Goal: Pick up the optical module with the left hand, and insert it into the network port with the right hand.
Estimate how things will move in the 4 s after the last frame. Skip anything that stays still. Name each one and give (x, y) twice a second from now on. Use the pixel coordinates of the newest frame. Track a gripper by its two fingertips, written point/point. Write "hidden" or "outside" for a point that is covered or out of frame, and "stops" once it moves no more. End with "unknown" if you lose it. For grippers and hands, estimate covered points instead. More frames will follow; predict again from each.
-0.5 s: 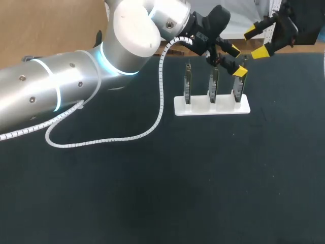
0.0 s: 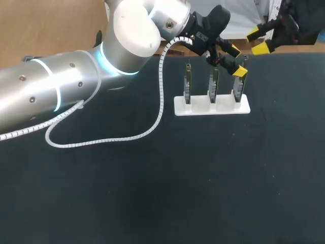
robot's right gripper: (252, 51)/(247, 39) (245, 50)/(245, 50) (244, 52)/(244, 52) (244, 54)/(244, 54) (244, 61)/(243, 61) stops

